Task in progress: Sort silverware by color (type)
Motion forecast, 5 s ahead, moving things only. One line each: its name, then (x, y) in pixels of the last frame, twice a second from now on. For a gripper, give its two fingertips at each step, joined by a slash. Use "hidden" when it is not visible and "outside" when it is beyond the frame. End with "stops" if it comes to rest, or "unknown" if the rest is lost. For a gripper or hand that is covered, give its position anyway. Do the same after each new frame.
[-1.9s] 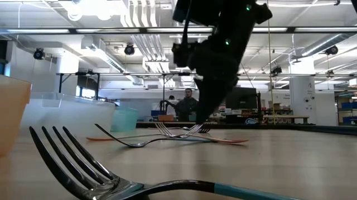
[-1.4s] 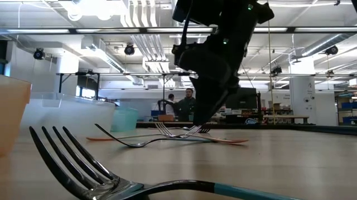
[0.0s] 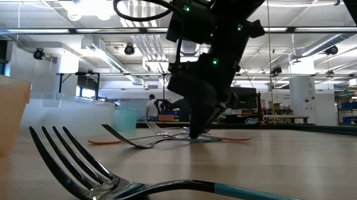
orange-handled fork: (197, 136) (201, 91) (204, 70) (200, 74) (194, 76) (175, 63) (162, 51) (163, 52) (164, 50) (165, 51) (151, 49)
robot's left gripper: outside outside (87, 28)/(90, 25) (89, 60)/(91, 61) (129, 49)/(129, 47) (124, 42)/(125, 38) (143, 39)/(146, 34) (154, 44)/(161, 39) (154, 38)/(162, 34) (159, 38)/(160, 38) (154, 38)/(154, 38)
robot's right gripper: (196, 136)/(196, 136) (184, 85)/(184, 85) (183, 57)/(183, 57) (191, 75)/(192, 75) (191, 78)/(191, 78) (163, 54)/(163, 54) (163, 53)/(163, 53) (164, 52)/(164, 52) stops

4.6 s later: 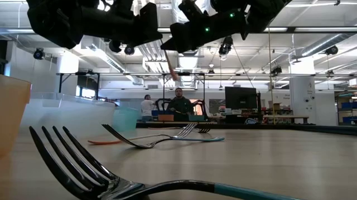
orange-handled fork: (165, 51) (147, 49) hidden hidden hidden hidden hidden hidden hidden hidden hidden
blue-handled fork: (160, 140) (160, 140) (160, 140) (160, 140) (160, 140) (160, 140) (160, 140) (160, 140) (160, 140) (159, 124) (159, 103)
robot's left gripper: (160, 37)/(160, 37) (149, 37)/(149, 37) (119, 10)/(119, 10) outside outside outside outside (64, 18)/(56, 16) (62, 17)/(54, 15) (61, 16)/(52, 13) (62, 13)/(54, 9)
robot's right gripper: (163, 48)/(163, 48) (162, 51)/(165, 50) (177, 77)/(180, 76) (179, 79)/(183, 78) (182, 83)/(186, 82) (186, 92)/(190, 91) (183, 93)/(187, 95) (205, 96)/(199, 97) (186, 129)/(180, 127) (175, 153)/(171, 151) (181, 142)/(180, 142)

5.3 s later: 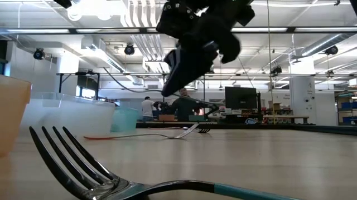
blue-handled fork: (158, 91) (129, 67) (116, 67) (99, 78) hidden hidden hidden hidden hidden hidden hidden
robot's left gripper: (68, 5)/(62, 2) outside outside outside outside outside outside outside outside outside outside
robot's right gripper: (168, 97)/(168, 97) (129, 64)/(130, 64) (115, 67)/(116, 67) (99, 75)/(99, 75) (104, 90)/(104, 90) (104, 94)/(106, 94) (136, 93)/(140, 94) (189, 113)/(193, 114) (191, 121)/(196, 121) (197, 127)/(202, 127) (198, 130)/(198, 130)

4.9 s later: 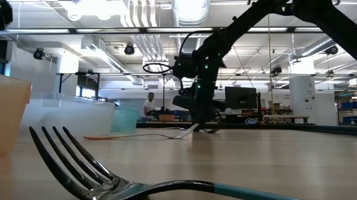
blue-handled fork: (200, 129) (175, 108) (127, 79) (109, 83) hidden hidden hidden hidden hidden hidden hidden
robot's left gripper: outside outside outside outside outside outside (136, 32)/(138, 29) (160, 82)/(161, 81) (178, 102)/(179, 102) (178, 110)/(181, 111) (173, 120)/(176, 121)
robot's right gripper: (197, 130)/(199, 130) (181, 113)/(181, 113) (121, 54)/(121, 54) (101, 71)/(101, 72) (99, 86)/(101, 87) (120, 81)/(124, 83) (189, 36)/(191, 38) (206, 12)/(209, 15) stops

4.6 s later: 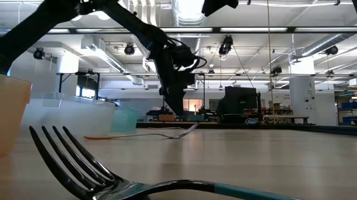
orange-handled fork: (171, 128) (171, 128) (171, 128) (171, 128) (171, 128) (171, 121) (165, 87) (141, 72) (154, 141) (177, 149) (177, 149)
robot's left gripper: (177, 113)/(180, 114) (171, 123)/(174, 124) (168, 125)/(169, 126) (165, 128)/(166, 128) (164, 129)/(164, 129) (167, 120)/(167, 120) (163, 85)/(163, 85) (107, 47)/(107, 47) (10, 25)/(10, 25) (48, 4)/(48, 4) (117, 37)/(115, 36)

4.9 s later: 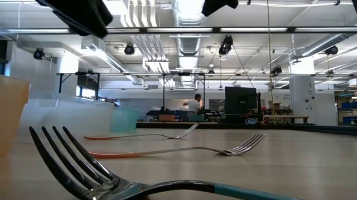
orange-handled fork: (177, 149) (177, 149) (177, 149) (177, 149) (172, 140) (158, 115) (144, 90) (49, 55) hidden hidden hidden
robot's left gripper: (102, 31)/(101, 31) (163, 55)/(163, 49) (174, 93)/(173, 83) (171, 147)/(171, 152) (169, 172)/(171, 176) (175, 157)/(175, 157) (141, 98)/(141, 98) outside outside outside (130, 66)/(129, 69)

